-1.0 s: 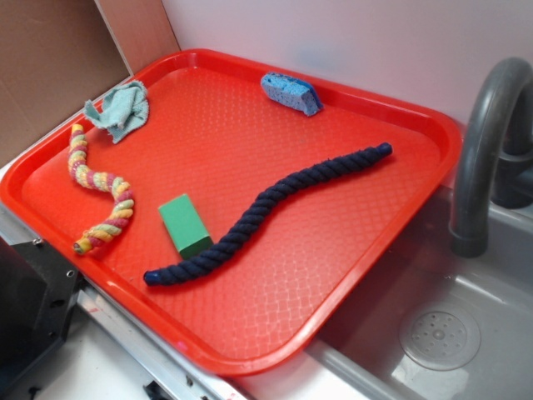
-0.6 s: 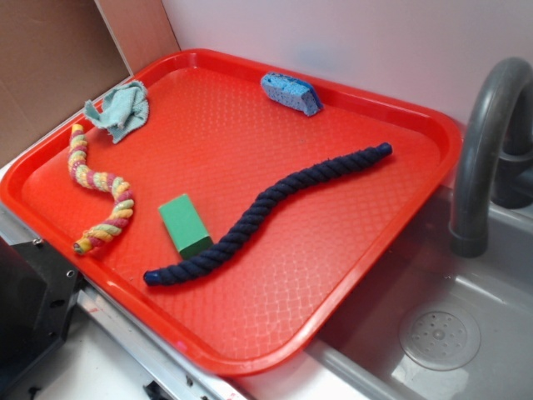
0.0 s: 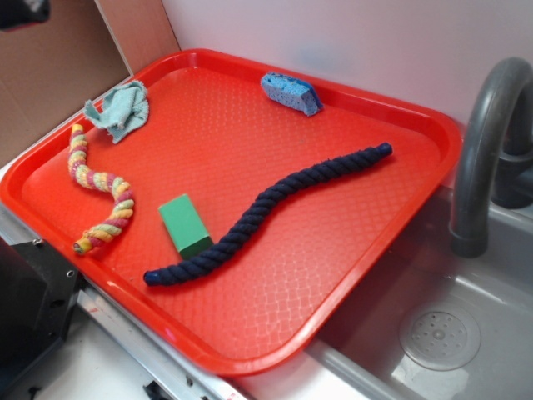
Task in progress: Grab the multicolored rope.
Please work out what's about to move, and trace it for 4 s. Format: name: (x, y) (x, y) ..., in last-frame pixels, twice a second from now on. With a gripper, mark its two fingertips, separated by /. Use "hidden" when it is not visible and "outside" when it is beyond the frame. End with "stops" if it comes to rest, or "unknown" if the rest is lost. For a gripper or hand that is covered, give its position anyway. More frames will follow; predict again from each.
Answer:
multicolored rope: (102, 183) (102, 183) (102, 183) (102, 183) (102, 183) (95, 156) (84, 109) (73, 63) (67, 35)
robot's right gripper: outside/(24, 17) (28, 104)/(102, 75) (55, 162)/(119, 135) (80, 185)/(135, 156) (82, 196)/(137, 169) (95, 197)/(125, 180) (98, 191)/(121, 179) (72, 85)/(98, 76) outside

